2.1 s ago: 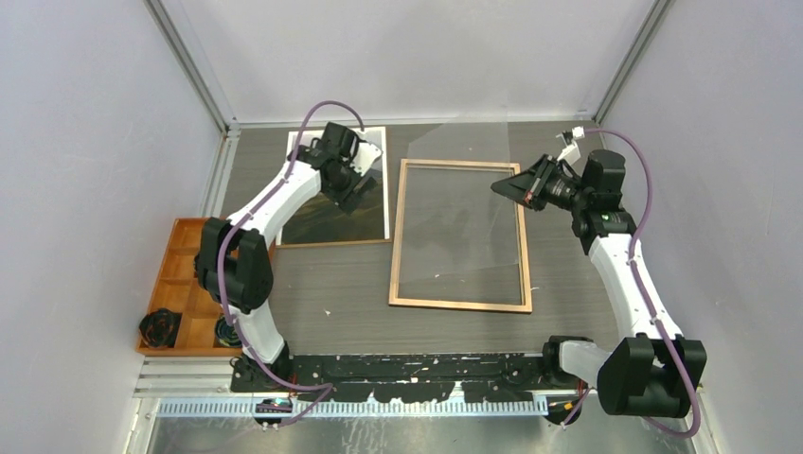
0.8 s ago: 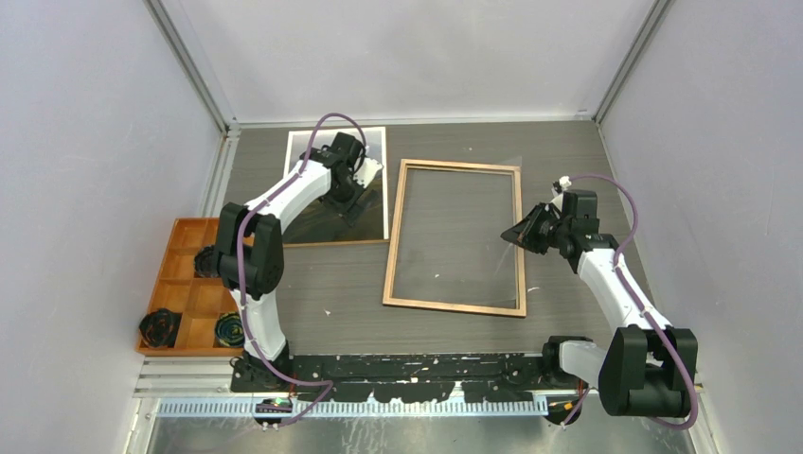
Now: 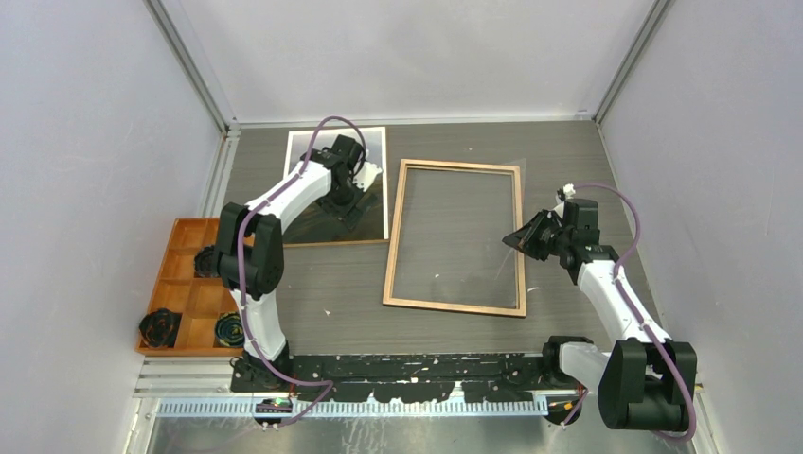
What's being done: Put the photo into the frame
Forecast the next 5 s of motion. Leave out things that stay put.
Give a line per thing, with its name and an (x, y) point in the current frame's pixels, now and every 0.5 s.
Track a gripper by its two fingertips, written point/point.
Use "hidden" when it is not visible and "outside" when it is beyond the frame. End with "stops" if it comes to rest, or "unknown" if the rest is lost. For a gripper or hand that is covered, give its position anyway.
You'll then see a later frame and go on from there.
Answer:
clear glass sheet: (455, 232) (457, 233) (458, 235) (456, 228) (451, 213) (449, 219) (451, 222) (453, 223) (452, 228) stops
robot's left gripper: (330, 213)/(352, 230) (329, 222)/(351, 239) (335, 225)/(356, 243) (342, 226)/(362, 244) (332, 214)/(355, 227) stops
robot's right gripper: (505, 240)/(505, 240) (507, 243)/(507, 243) (510, 251)/(510, 251) (504, 235)/(504, 235) (492, 216)/(492, 216) (488, 222)/(488, 222) (494, 228)/(494, 228) (498, 230)/(498, 230) (497, 235)/(497, 235) stops

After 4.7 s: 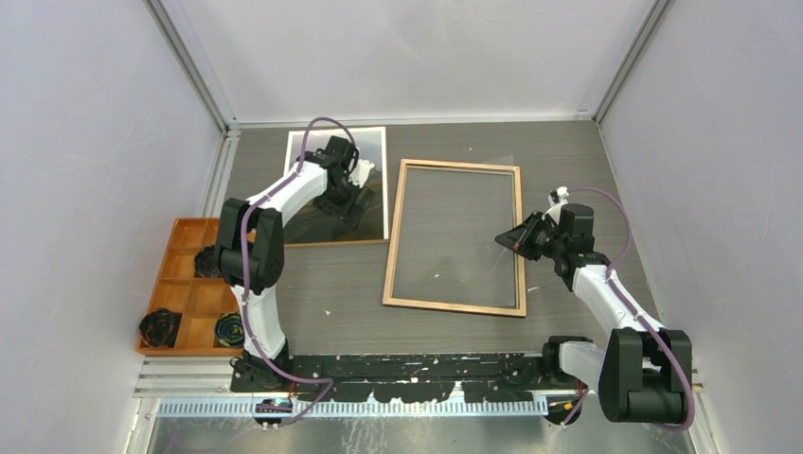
robot's right gripper: (498, 239)/(498, 239) (502, 239)/(502, 239) (500, 233)/(500, 233) (499, 228)/(499, 228) (498, 226)/(498, 226) stops

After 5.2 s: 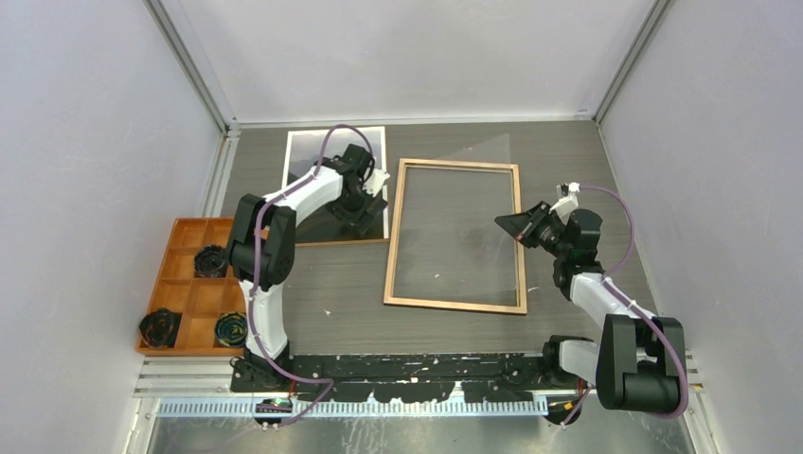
robot's left gripper: (343, 220)/(365, 235) (356, 218)/(377, 234) (363, 215)/(383, 232) (364, 217)/(383, 234) (376, 218)/(396, 233) (377, 222)/(395, 236) (380, 226)/(398, 238) (384, 227)/(397, 237) (383, 225)/(398, 236) (383, 225)/(397, 236) (354, 217)/(366, 224)
robot's right gripper: (497, 219)/(497, 219) (495, 215)/(495, 215) (493, 211)/(493, 211) (491, 207)/(491, 207) (491, 207)/(491, 207) (491, 207)/(491, 207) (491, 206)/(491, 206) (491, 204)/(491, 204) (491, 205)/(491, 205) (491, 206)/(491, 206) (488, 197)/(488, 197)

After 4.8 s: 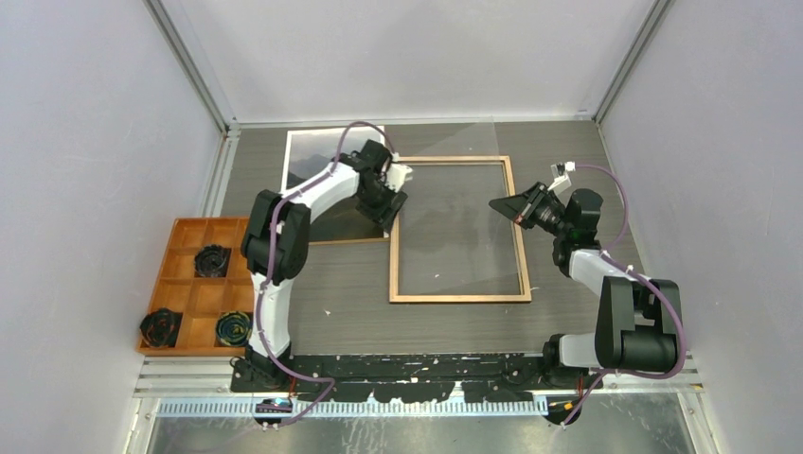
clear glass sheet: (449, 206) (448, 203) (449, 206) (452, 211) (452, 213) (453, 215) (453, 218) (454, 222) stops
robot's left gripper: (376, 221)/(389, 229) (358, 222)/(370, 229) (364, 223)/(376, 231) stops
robot's right gripper: (491, 203)/(491, 203) (486, 198)/(486, 198) (489, 202)/(489, 202) (493, 207)/(493, 207) (493, 208)/(493, 208) (491, 211)/(493, 214) (484, 215)/(495, 225) (476, 218)/(499, 230) (479, 220)/(506, 230) (485, 224)/(515, 233) (490, 225)/(520, 234)

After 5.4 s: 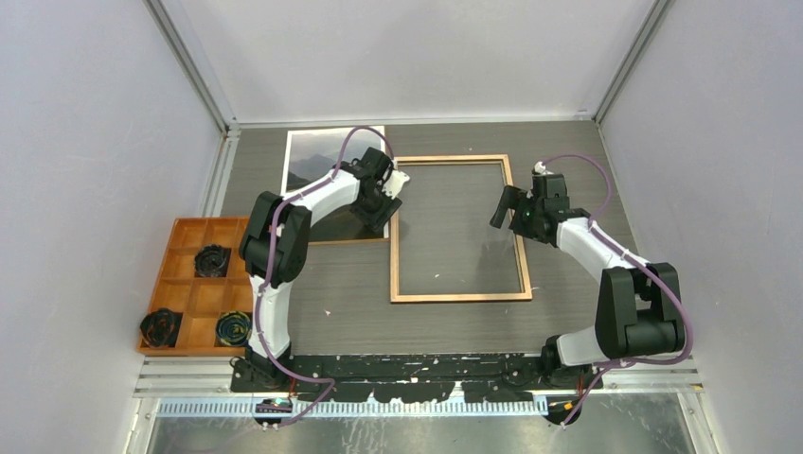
clear glass sheet: (457, 228) (457, 228) (466, 237) (473, 240) stops
wooden picture frame: (457, 228) (457, 228) (466, 237) (473, 240) stops
robot's left gripper: (368, 223)/(379, 232) (373, 214)/(385, 223) (386, 209)/(398, 220) (389, 212)/(402, 223) (246, 142)/(273, 145) (257, 179)/(278, 182) (265, 185)/(286, 192) (278, 188)/(299, 196) (283, 190)/(303, 198) (286, 190)/(308, 198) (249, 188)/(267, 192)
robot's right gripper: (493, 222)/(524, 233) (498, 231)/(525, 247) (502, 246)/(528, 266) (517, 207)/(543, 230) (396, 141)/(425, 154) (375, 186)/(404, 194) (378, 187)/(406, 197) (375, 187)/(403, 199) (371, 187)/(394, 202) (371, 195)/(395, 210) (373, 197)/(397, 212)

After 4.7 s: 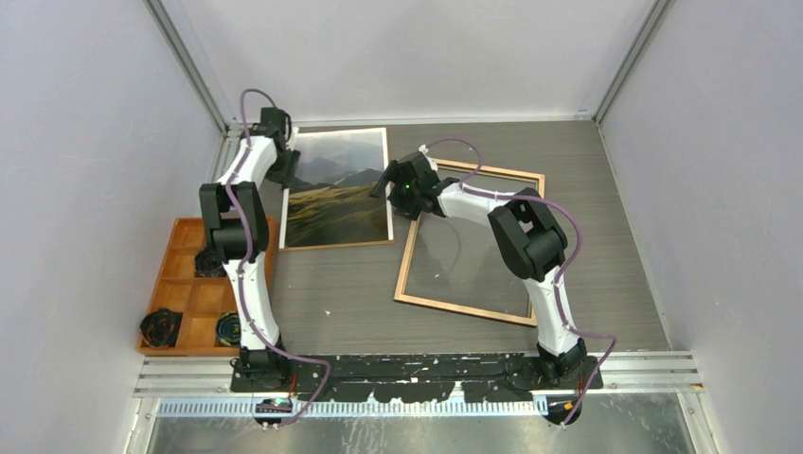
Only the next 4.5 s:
robot's right gripper: (372, 196)/(396, 211) (373, 197)/(396, 212) (372, 198)/(395, 213) (373, 197)/(395, 213) (378, 203)/(402, 218) (384, 222)/(406, 231) (388, 231)/(405, 237) stops

